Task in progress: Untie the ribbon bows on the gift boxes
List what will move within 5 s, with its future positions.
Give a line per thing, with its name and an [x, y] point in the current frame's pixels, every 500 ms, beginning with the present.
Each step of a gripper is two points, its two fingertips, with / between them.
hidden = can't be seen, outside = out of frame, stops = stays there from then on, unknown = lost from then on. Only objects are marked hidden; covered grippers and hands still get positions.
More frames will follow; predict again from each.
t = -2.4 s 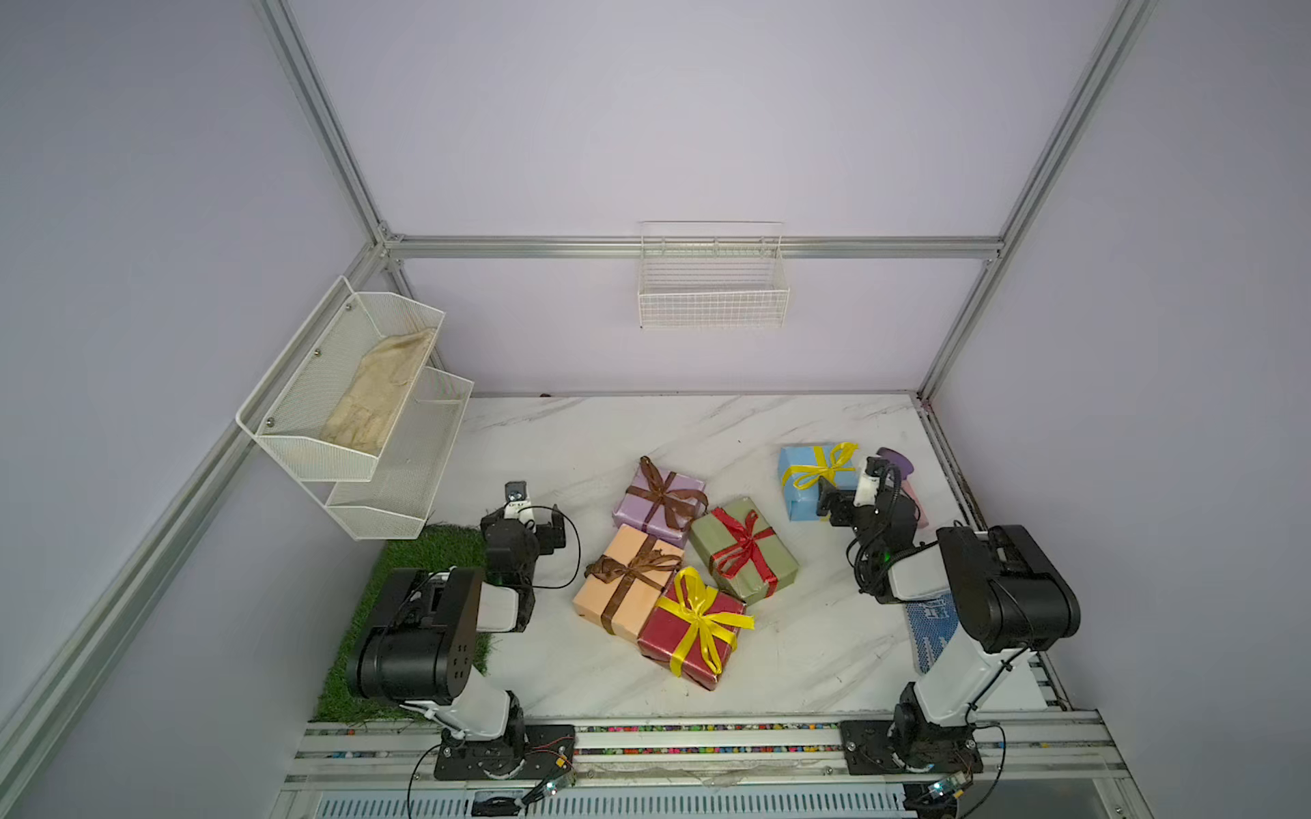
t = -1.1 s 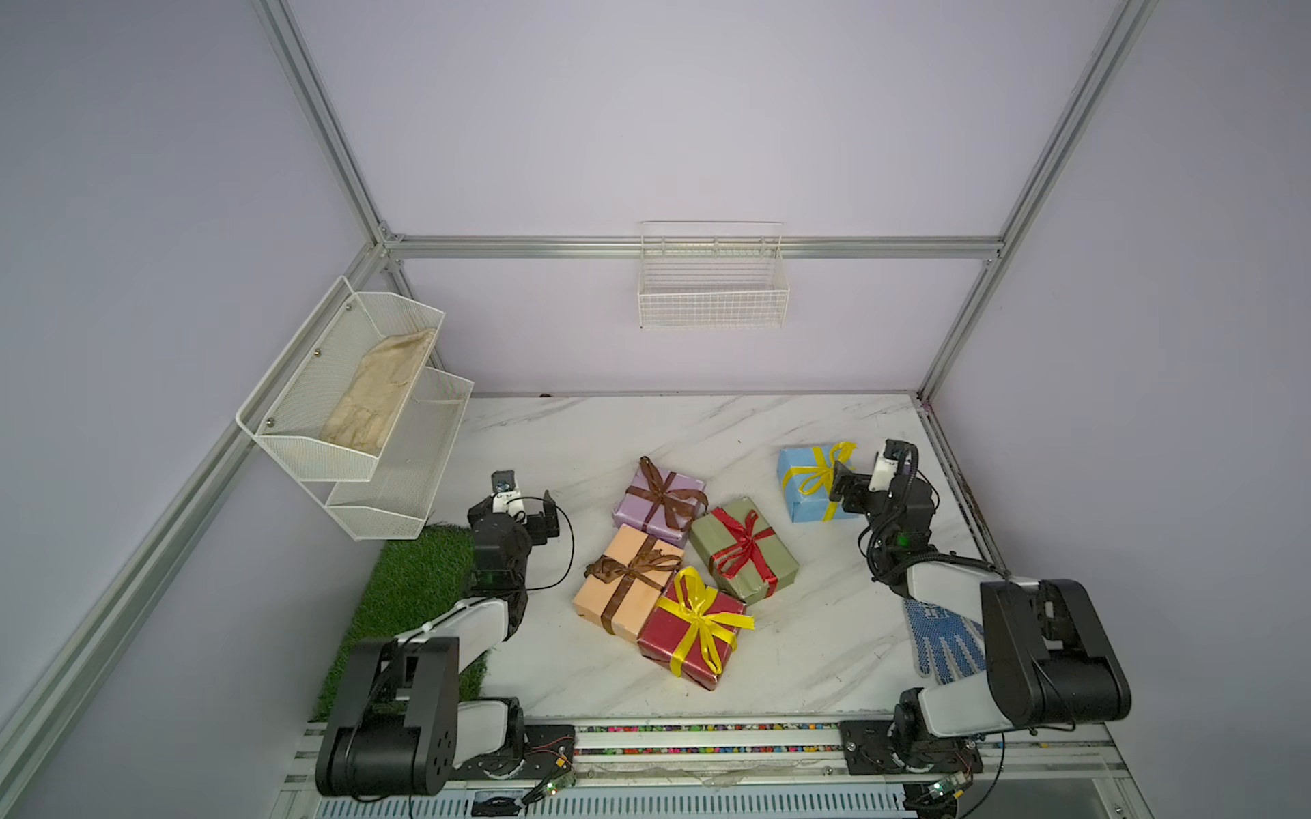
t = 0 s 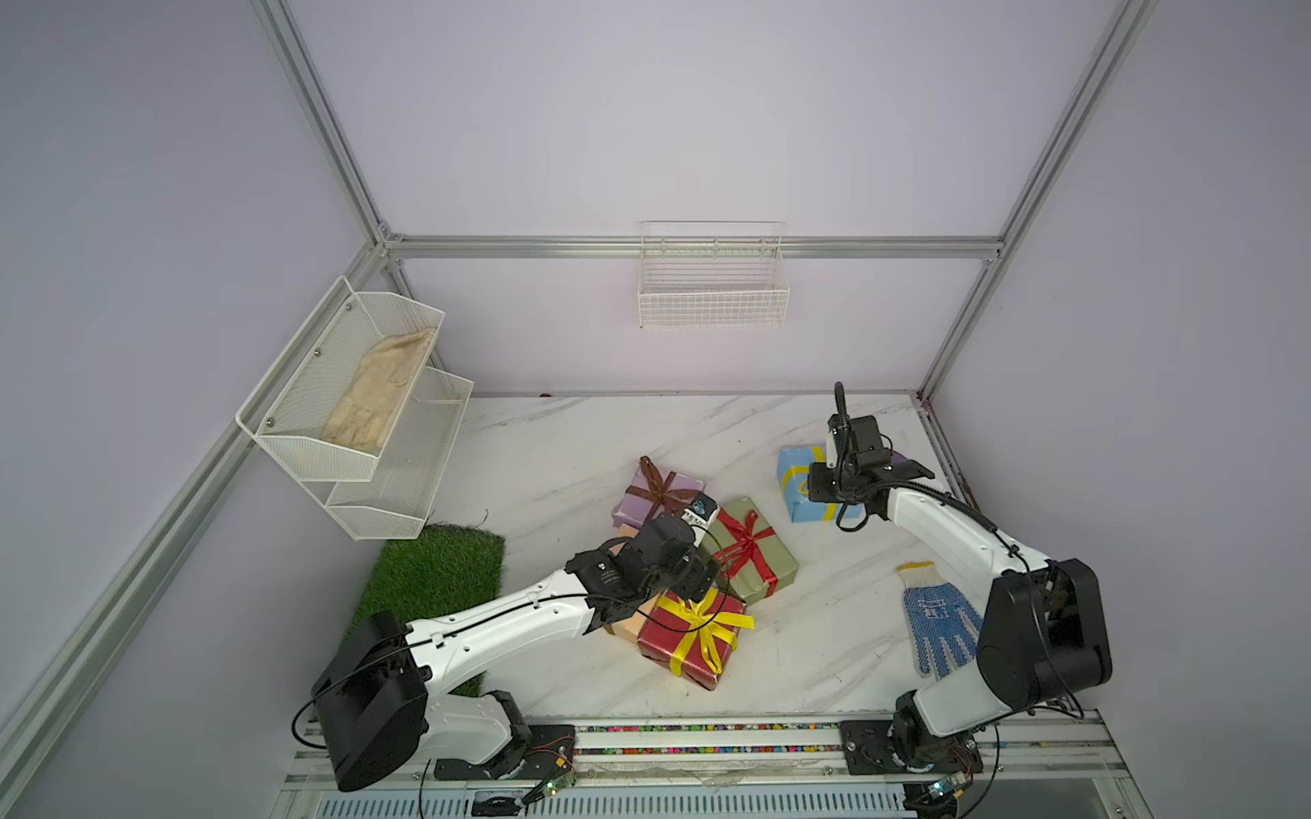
light blue gift box: [817, 481] [817, 483] [816, 484] [812, 494] [805, 506] stops
yellow ribbon: [821, 475] [820, 477] [818, 478] [814, 487] [811, 493] [812, 492] [815, 493] [818, 495] [819, 505] stops
robot's left gripper: [679, 534]/[716, 562] [684, 528]/[722, 555] [681, 523]/[720, 549] [690, 514]/[731, 539] [733, 484]/[771, 509] [746, 492]/[780, 515] [752, 483]/[786, 504] [756, 484]/[788, 504] [754, 483]/[787, 505] [765, 438]/[798, 466] [779, 458]/[803, 488]
robot's right gripper: [808, 482]/[829, 482] [830, 479]/[842, 480] [828, 483]/[829, 483] [820, 467]/[820, 467] [817, 449]/[817, 449] [820, 430]/[820, 430] [829, 408]/[830, 408] [833, 414]/[842, 416] [839, 457]/[863, 461] [839, 481]/[873, 487] [836, 494]/[872, 502]

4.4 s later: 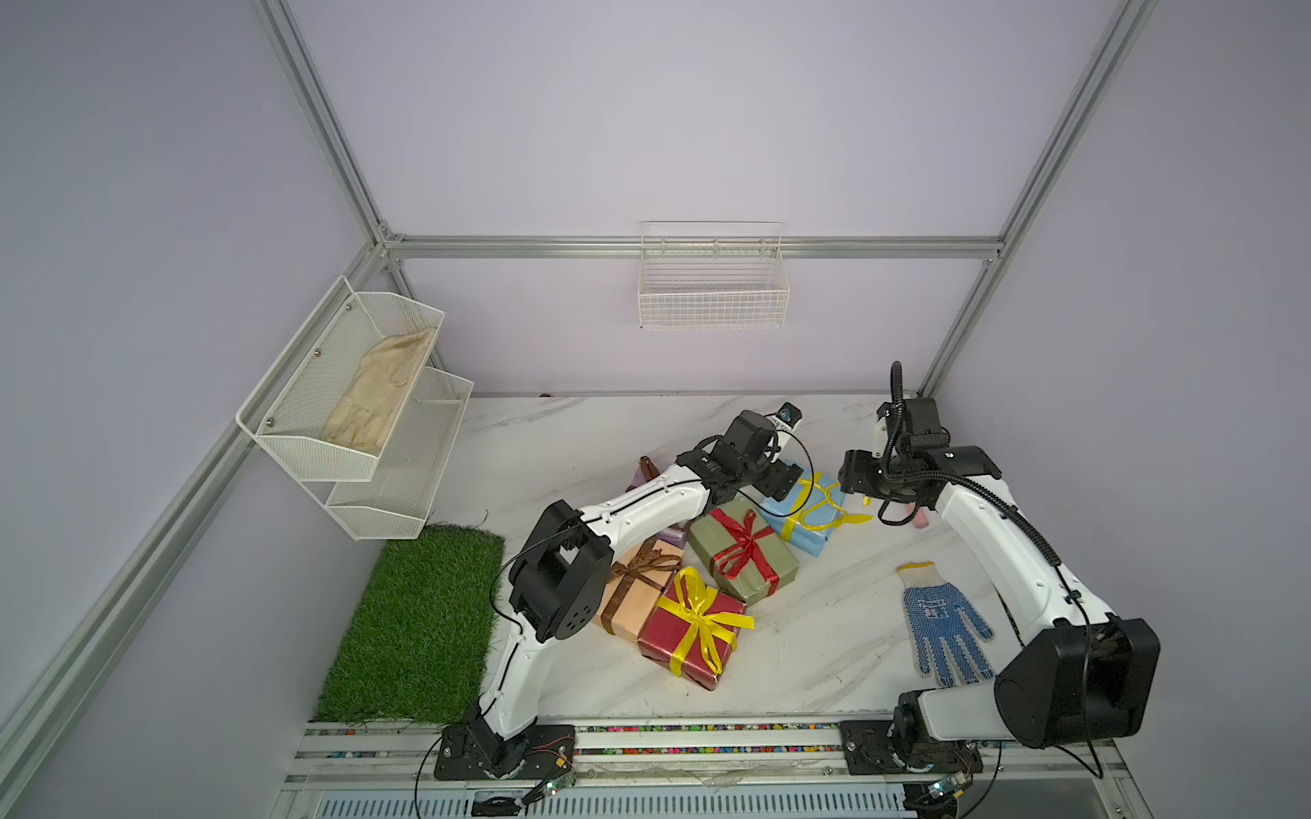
robot's left gripper: [764, 444]/[798, 471] [775, 457]/[800, 487] [791, 451]/[813, 482] [795, 466]/[809, 487] [797, 474]/[804, 485] [789, 477]/[793, 483] [755, 465]/[760, 471] [767, 435]/[783, 452] [778, 445]/[794, 465] stops
robot's right gripper: [840, 475]/[873, 481] [837, 489]/[872, 496] [831, 514]/[865, 523] [830, 517]/[862, 528] [828, 515]/[857, 525] [826, 505]/[850, 514] [820, 484]/[842, 493] [830, 474]/[860, 484] [845, 474]/[858, 477] [831, 476]/[840, 478] [829, 475]/[838, 476]

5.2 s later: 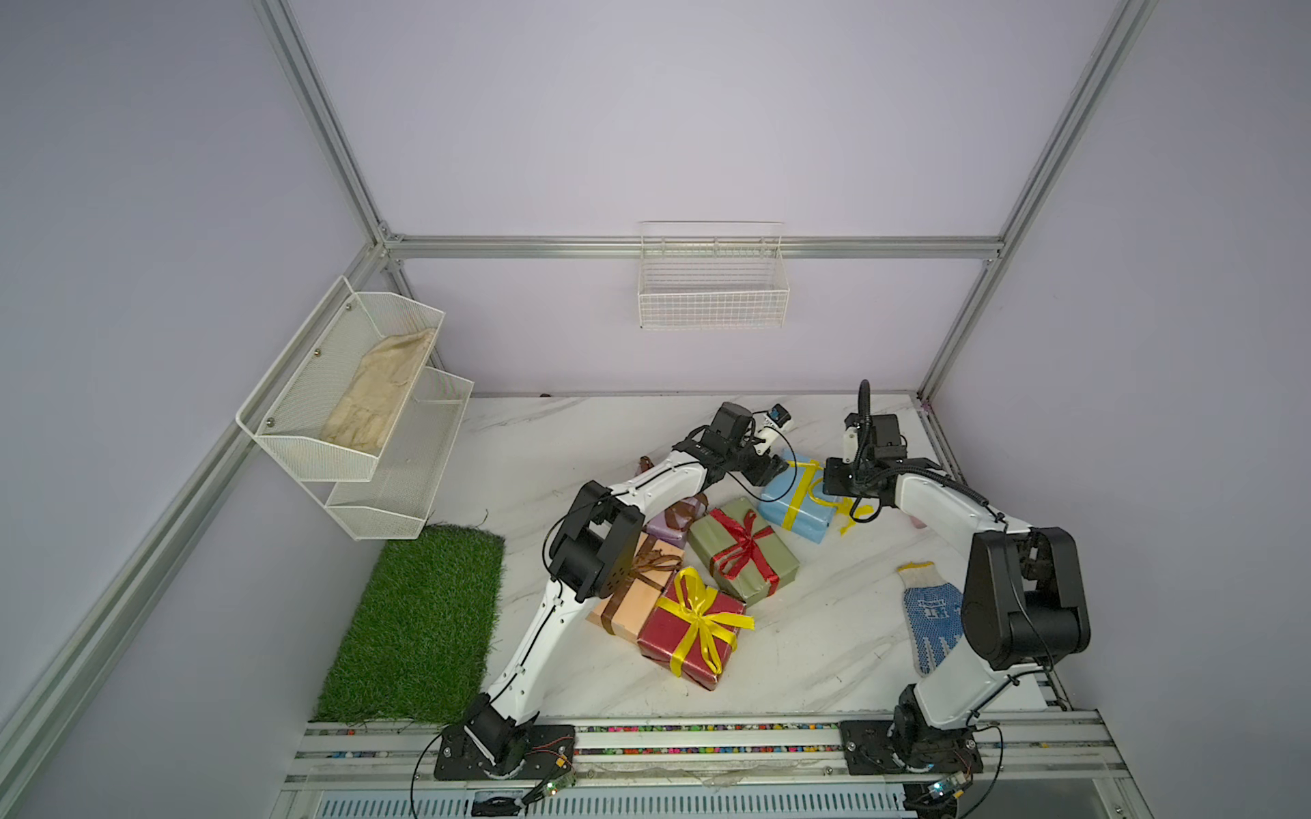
robot's right gripper: [832, 477]/[832, 477] [837, 468]/[837, 468] [829, 476]/[842, 477] [833, 484]/[844, 485] [830, 482]/[843, 481] [836, 477]/[836, 477] [858, 460]/[859, 460] [847, 468]/[847, 468] [840, 483]/[840, 483] [835, 490]/[835, 490] [829, 494]/[830, 495]

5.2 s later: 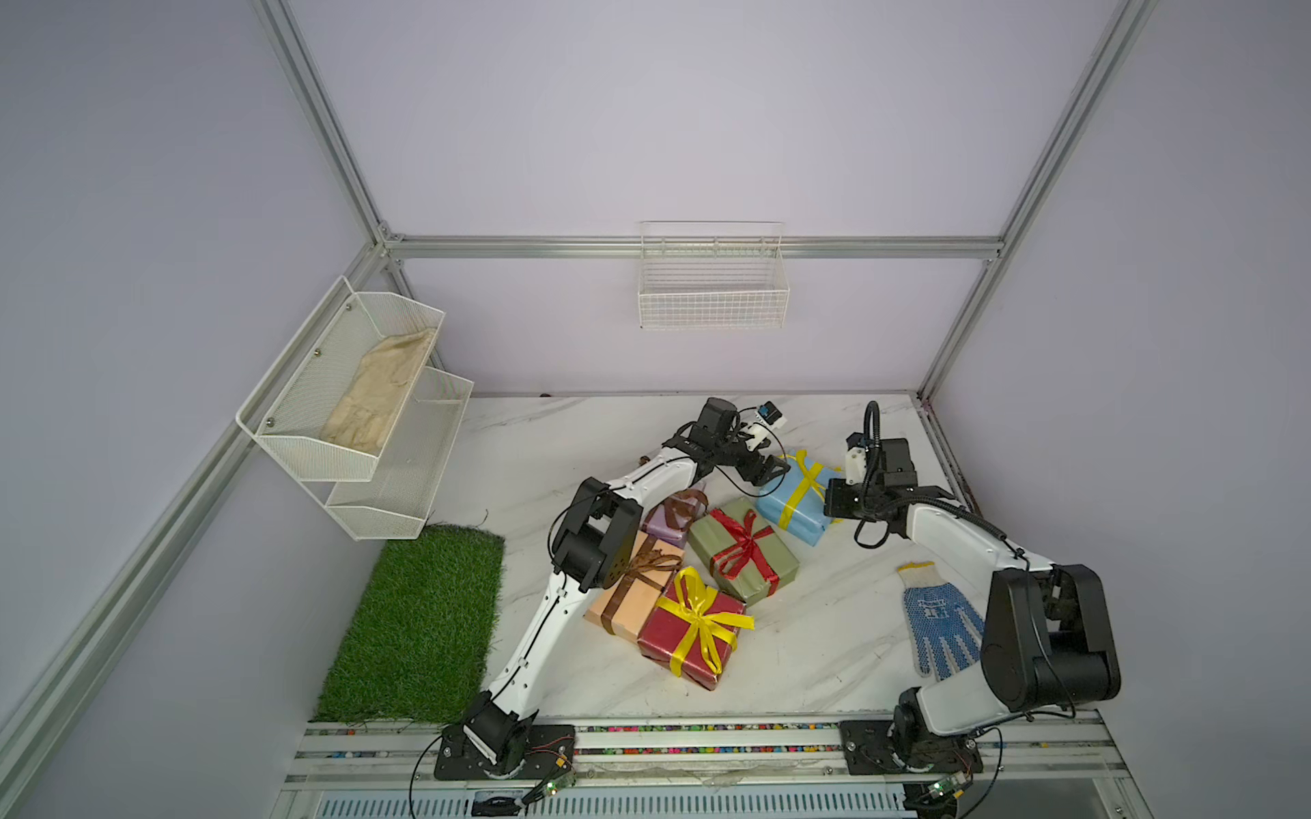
robot's left gripper: [772, 443]/[789, 466] [776, 452]/[784, 462] [780, 456]/[785, 463] [772, 477]/[773, 477] [771, 476]/[771, 476] [730, 475]/[730, 475] [700, 471]/[700, 471] [698, 475]/[698, 475] [697, 458]/[720, 470] [754, 452]/[775, 475] [775, 447]/[794, 472]
robot's right gripper: [828, 497]/[828, 497] [826, 497]/[826, 497] [825, 498]/[826, 498] [826, 495]/[826, 495] [820, 475]/[820, 475] [839, 479]/[840, 479] [867, 496]/[867, 496] [874, 500]/[891, 507] [863, 477]/[880, 484] [842, 481]/[853, 488] [835, 496]/[844, 502]

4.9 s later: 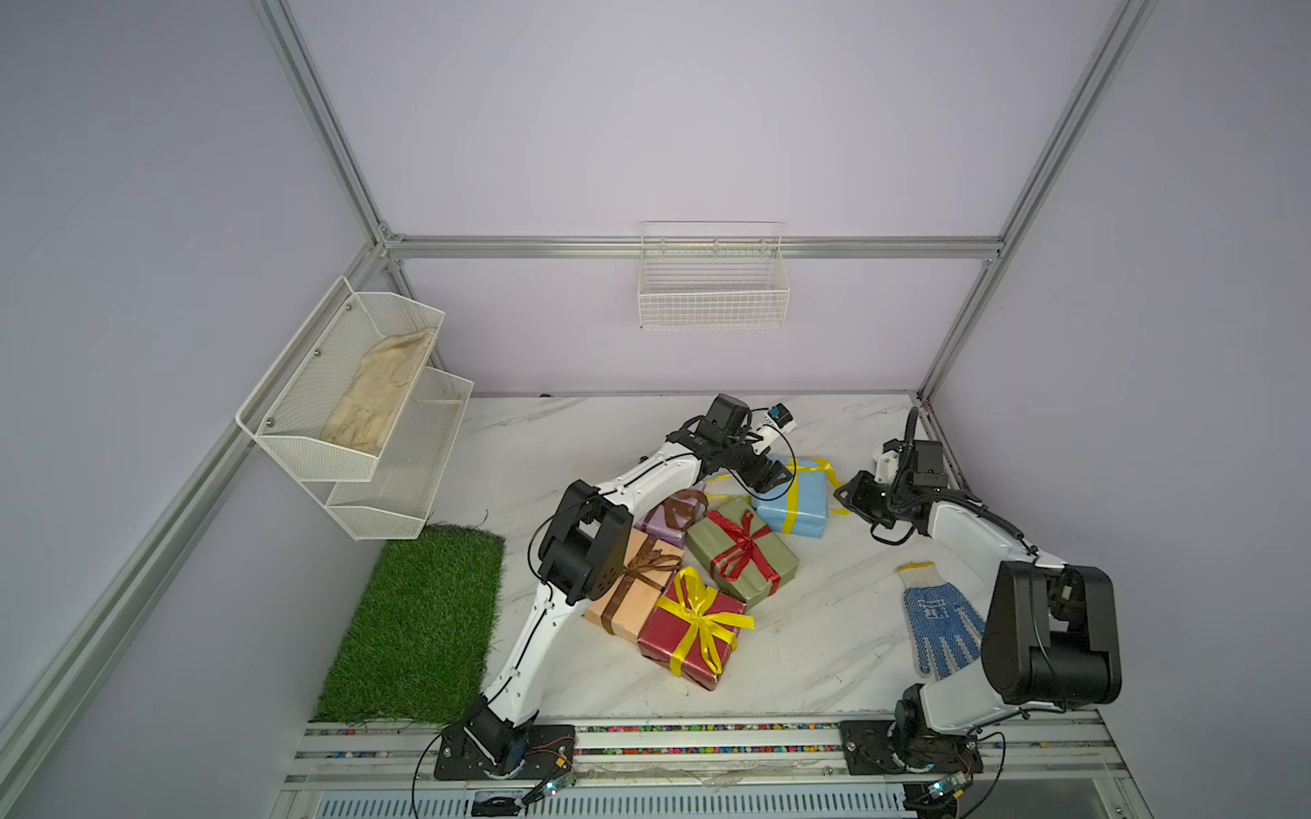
robot's left gripper: [772, 450]/[792, 475] [778, 454]/[794, 475] [784, 462]/[789, 468] [763, 452]/[763, 452] [701, 442]/[701, 442] [682, 438]/[708, 444] [732, 471]/[759, 482] [738, 470]/[766, 482] stops
robot's right gripper: [836, 492]/[845, 498] [832, 503]/[840, 508] [833, 500]/[841, 506] [836, 484]/[845, 489] [819, 466]/[830, 469] [805, 468]/[816, 470] [784, 486]/[802, 489] [786, 489]/[801, 490] [784, 481]/[794, 482] [781, 480]/[782, 480] [779, 446]/[779, 446]

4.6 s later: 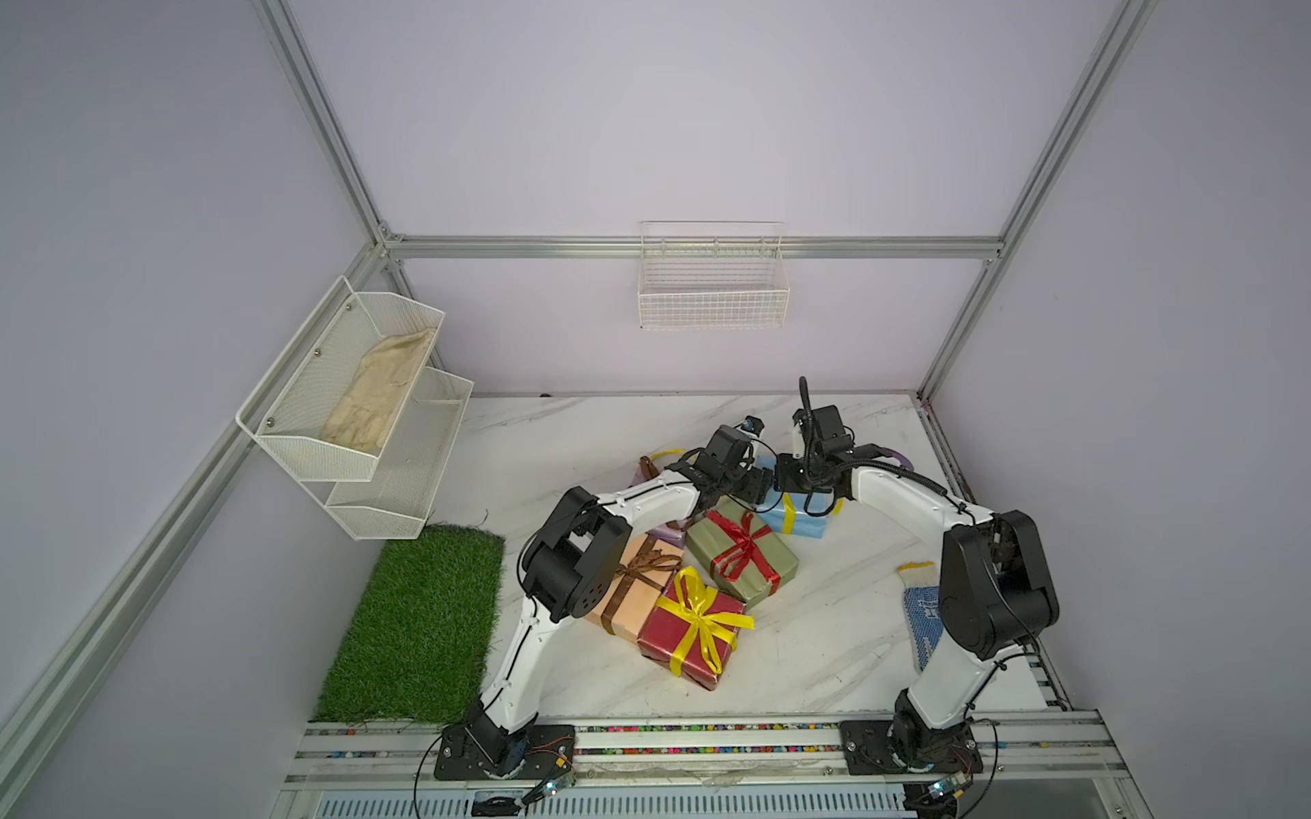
light blue gift box: [793, 495] [793, 488] [793, 482] [793, 479] [788, 483] [778, 490] [768, 488] [757, 482] stops
yellow ribbon: [780, 489] [782, 471] [785, 449] [794, 425] [807, 403] [832, 370] [889, 353] [950, 365] [980, 382] [989, 428] [935, 501]
robot's left gripper: [746, 469]/[773, 481] [747, 468]/[775, 479] [747, 468]/[774, 479] [746, 467]/[774, 479] [742, 465]/[769, 478] [727, 457]/[755, 470] [723, 455]/[750, 467] [708, 447]/[736, 458] [694, 447]/[722, 457] [694, 447]/[722, 458] [691, 409]/[724, 420]
robot's right gripper: [779, 476]/[780, 476] [780, 437]/[780, 437] [788, 389]/[789, 389] [807, 330]/[808, 330] [843, 278]/[843, 278] [906, 222]/[906, 222] [998, 179]/[998, 179] [1069, 167]/[1069, 167] [1123, 190]/[1123, 190] [1190, 183]/[1190, 183] [955, 293]/[955, 293]

